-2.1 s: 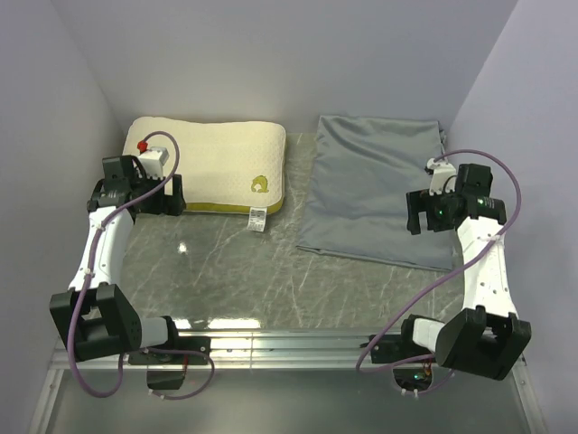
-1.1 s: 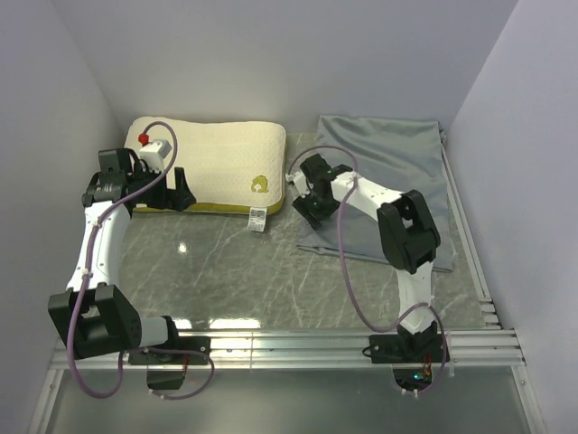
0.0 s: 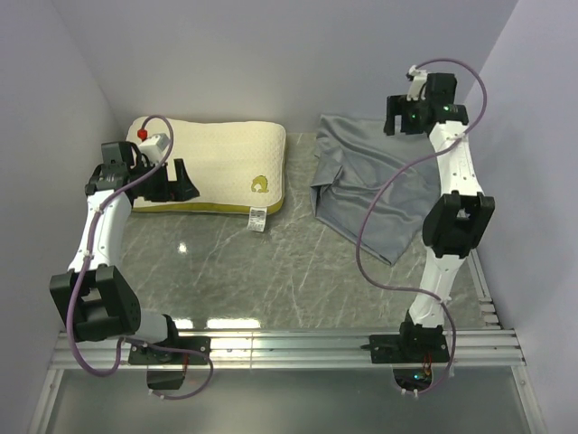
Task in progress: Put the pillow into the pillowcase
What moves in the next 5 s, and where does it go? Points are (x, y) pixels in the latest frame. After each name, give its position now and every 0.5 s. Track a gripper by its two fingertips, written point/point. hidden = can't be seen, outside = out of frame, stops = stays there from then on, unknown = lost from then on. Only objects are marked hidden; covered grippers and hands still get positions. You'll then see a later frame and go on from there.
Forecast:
cream pillow with yellow edge: (207, 166) (207, 166) (207, 166) (207, 166) (207, 166) (207, 166) (207, 166) (207, 166) (202, 172) (194, 188) (188, 214)
grey pillowcase: (379, 183) (379, 183) (379, 185) (379, 215) (379, 222) (378, 221) (370, 221) (368, 225) (373, 227) (378, 228) (378, 225)
robot's left gripper: (174, 194)/(199, 193) (173, 192)/(198, 192) (172, 191)/(197, 191) (170, 191)/(196, 193) (172, 193)/(197, 195) (173, 195)/(198, 197) (174, 189)/(198, 190) (173, 185)/(198, 187) (168, 175)/(192, 180) (153, 219)/(171, 222) (159, 196)/(184, 211)
robot's right gripper: (383, 132)/(409, 130) (397, 175)/(416, 173) (423, 195)/(423, 195) (422, 264)/(422, 264) (357, 180)/(366, 177) (321, 202)/(327, 200) (293, 199)/(303, 195) (344, 181)/(355, 177) (373, 183)/(386, 180) (374, 174)/(391, 171) (375, 218)/(392, 214)

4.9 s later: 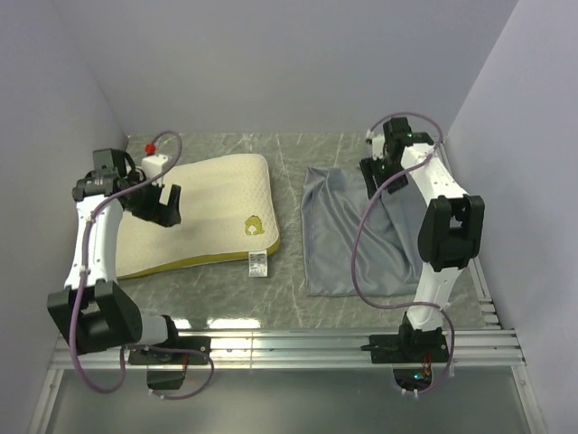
cream pillow with yellow edge: (188, 214) (188, 214) (188, 214) (189, 214) (185, 217) (183, 219) (182, 219) stops
grey pillowcase: (378, 228) (377, 218) (370, 207) stops
robot's left gripper: (154, 211)/(181, 221) (173, 193)/(194, 210) (193, 198)/(204, 218) (213, 217)/(213, 217) (208, 221)/(208, 221) (204, 223)/(204, 223) (203, 223)/(203, 223) (201, 222)/(201, 222) stops
robot's right gripper: (370, 198)/(388, 193) (378, 207)/(389, 204) (351, 196)/(369, 187) (339, 180)/(355, 175) (296, 185)/(303, 184) (294, 202)/(300, 200) (298, 203)/(301, 202) (301, 201)/(301, 201) (297, 196)/(307, 194) (301, 206)/(307, 205) (294, 209)/(302, 207)

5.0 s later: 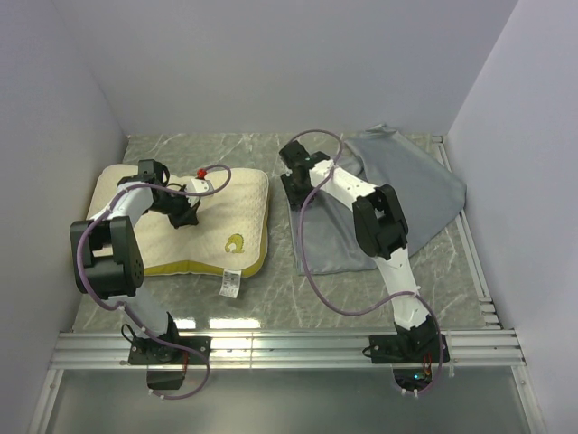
cream pillow with yellow edge: (178, 221) (178, 221) (178, 221) (202, 233) (223, 238) (239, 215) (242, 196) (250, 200) (258, 206) stops
grey pillowcase: (368, 204) (368, 204) (370, 206) (374, 206) (379, 206) (380, 207) (383, 202) (384, 199) stops
robot's left gripper: (198, 222)/(198, 222) (197, 222)/(197, 222) (197, 220)/(197, 220) (211, 225)/(211, 225) (239, 239)/(239, 239) (257, 209)/(257, 209) (260, 196)/(260, 196) (268, 192)/(268, 193) (250, 205)/(266, 218) (298, 234)/(300, 263) (306, 235)/(306, 235)
robot's right gripper: (294, 209)/(302, 207) (301, 208)/(301, 208) (304, 209)/(304, 209) (311, 213)/(311, 213) (317, 197)/(317, 197) (318, 217)/(318, 217) (316, 210)/(316, 210) (298, 201)/(298, 201) (308, 206)/(308, 206) (324, 202)/(335, 203) (344, 230)/(353, 230)

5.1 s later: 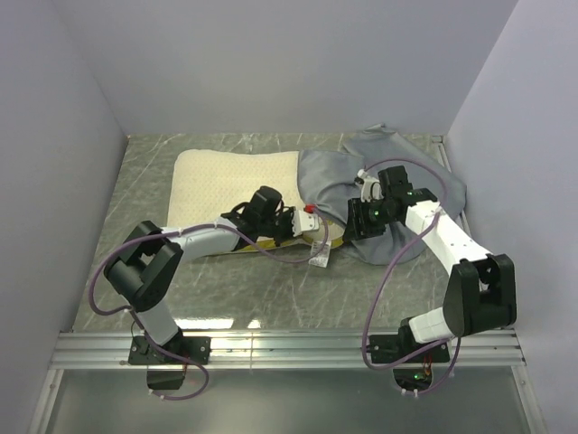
cream pillow with yellow edge: (255, 203) (253, 201) (252, 201) (252, 199) (251, 194) (254, 195) (255, 193) (268, 219) (266, 229) stops
grey pillowcase: (384, 196) (384, 195) (384, 195) (384, 195) (386, 196) (386, 201) (386, 207) (379, 232) (372, 256) stops
robot's left gripper: (302, 234)/(302, 234) (297, 238)/(297, 238) (296, 238)/(296, 238) (295, 238)/(295, 238) (288, 217)/(288, 217) (302, 218)/(302, 218) (294, 212)/(294, 212) (299, 252)/(299, 252) (284, 247)/(287, 270) (271, 183)/(280, 206) (274, 172)/(281, 192)
robot's right gripper: (343, 238)/(353, 237) (335, 227)/(346, 225) (322, 228)/(333, 222) (331, 226)/(332, 226) (329, 227)/(329, 227) (309, 218)/(309, 218) (309, 239)/(309, 239) (296, 228)/(296, 228) (327, 186)/(341, 184) (329, 192)/(338, 191) (328, 188)/(328, 188)

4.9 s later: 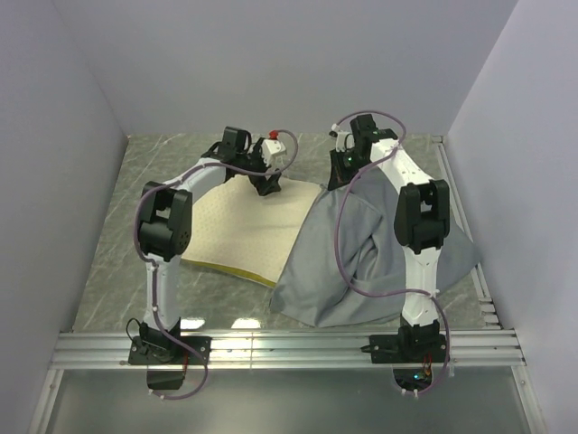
cream pillow with yellow edge: (266, 231) (265, 242) (267, 249) (252, 239) (240, 244) (240, 244) (243, 242) (262, 225) (262, 223) (260, 217) (265, 217)
grey pillowcase: (372, 256) (370, 257) (365, 259) (350, 237) (345, 223) (345, 222) (347, 219) (359, 200) (359, 198) (356, 198) (343, 208)
robot's left gripper: (272, 169)/(281, 190) (280, 195)/(280, 195) (286, 200)/(286, 200) (253, 188)/(253, 188) (221, 198)/(229, 195) (215, 229)/(226, 254) (237, 281)/(237, 281) (269, 256)/(269, 256) (270, 250)/(270, 250) (274, 229)/(274, 229) (257, 228)/(258, 228)
robot's right gripper: (328, 189)/(328, 189) (320, 187)/(320, 187) (295, 186)/(295, 186) (245, 160)/(247, 160) (284, 179)/(299, 174) (317, 254)/(329, 248) (319, 239)/(330, 234) (315, 251)/(333, 242) (319, 254)/(323, 251) (265, 233)/(265, 233) (251, 274)/(253, 269)

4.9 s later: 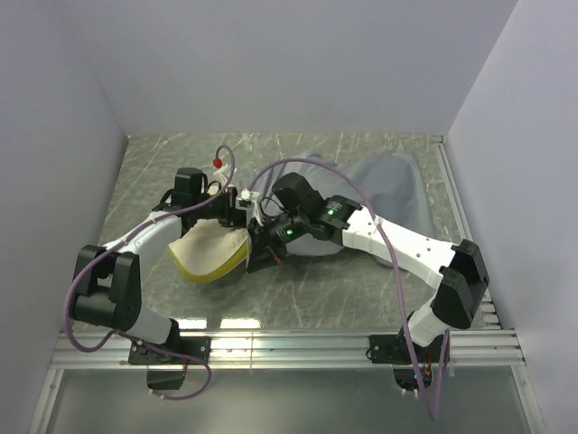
cream pillow with yellow edge: (266, 214) (260, 230) (258, 230) (303, 253) (303, 253) (303, 253) (303, 255) (303, 255) (301, 254) (300, 254) (300, 216)
grey pillowcase: (343, 206) (341, 219) (341, 219) (381, 233) (382, 233) (382, 233) (367, 231) (345, 231) (339, 233) (342, 233) (342, 204)
robot's left gripper: (259, 223)/(259, 223) (228, 222)/(236, 238) (205, 194)/(216, 202) (251, 214)/(255, 223) (223, 216)/(234, 228) (226, 229)/(228, 230) (236, 221)/(236, 221) (238, 222)/(238, 222) (228, 216)/(228, 212) (171, 172)/(191, 182) (177, 188)/(197, 210)
robot's right gripper: (247, 271)/(247, 270) (280, 197)/(295, 186) (274, 185)/(292, 177) (259, 177)/(276, 169) (263, 201)/(280, 192) (271, 202)/(271, 202) (239, 207)/(239, 207) (212, 209)/(212, 209) (213, 214)/(223, 210) (290, 226)/(308, 213) (306, 246)/(324, 235)

